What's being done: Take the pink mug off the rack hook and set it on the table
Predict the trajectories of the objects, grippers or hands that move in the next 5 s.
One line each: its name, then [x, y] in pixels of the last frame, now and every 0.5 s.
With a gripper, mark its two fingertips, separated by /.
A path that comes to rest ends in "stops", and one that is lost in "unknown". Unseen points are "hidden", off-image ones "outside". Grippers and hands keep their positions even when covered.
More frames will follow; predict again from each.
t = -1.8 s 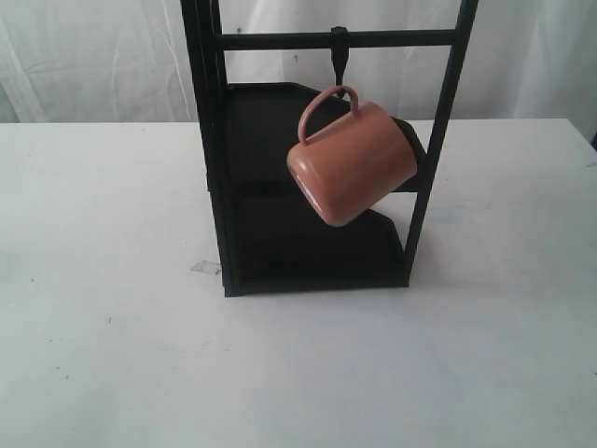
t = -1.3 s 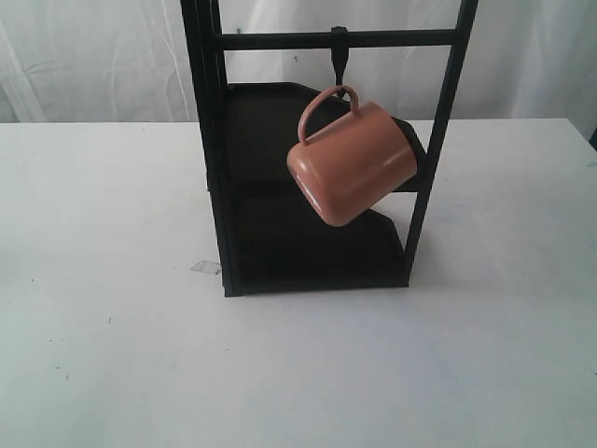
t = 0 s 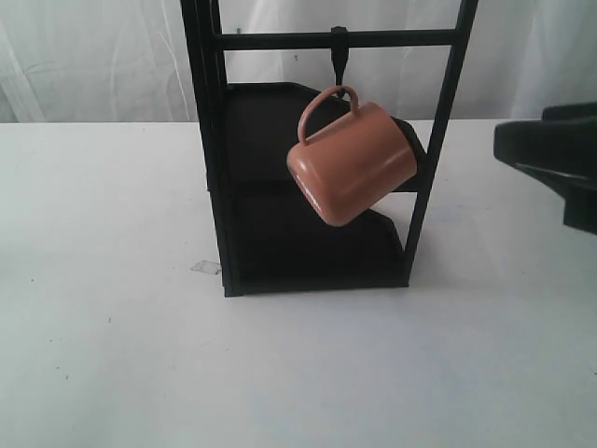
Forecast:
pink mug: [351, 161] [351, 161] [351, 161] [343, 162] [334, 163] [333, 158] [335, 143] [337, 129] [391, 283] [508, 343] [515, 345]
robot's right gripper: [497, 142]/[544, 123] [409, 152]/[451, 115] [380, 161]/[417, 129] [350, 178]/[378, 149] [318, 208]/[345, 174] [304, 203]/[328, 175] [300, 179]/[306, 172] [302, 161]/[308, 153] [375, 333]/[378, 323] [483, 372]/[489, 364] [484, 372]/[490, 365]

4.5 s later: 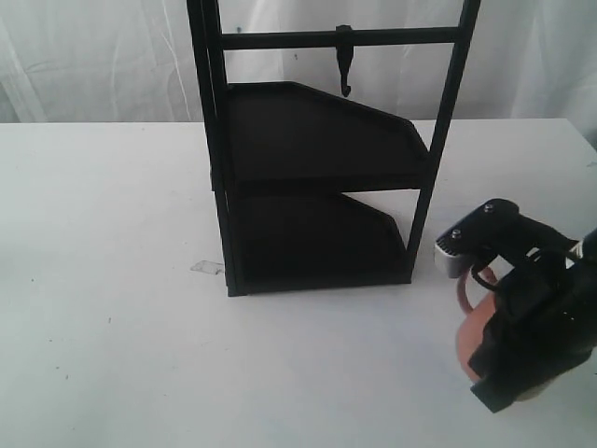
pink mug: [508, 343] [515, 345] [556, 331] [590, 320] [594, 323] [593, 323] [589, 325] stops
robot's right gripper: [483, 372]/[489, 364] [484, 372]/[490, 365] [498, 347]/[505, 340] [576, 324]/[585, 320] [582, 333]/[592, 330] [566, 334]/outside [576, 309]/outside outside outside outside outside

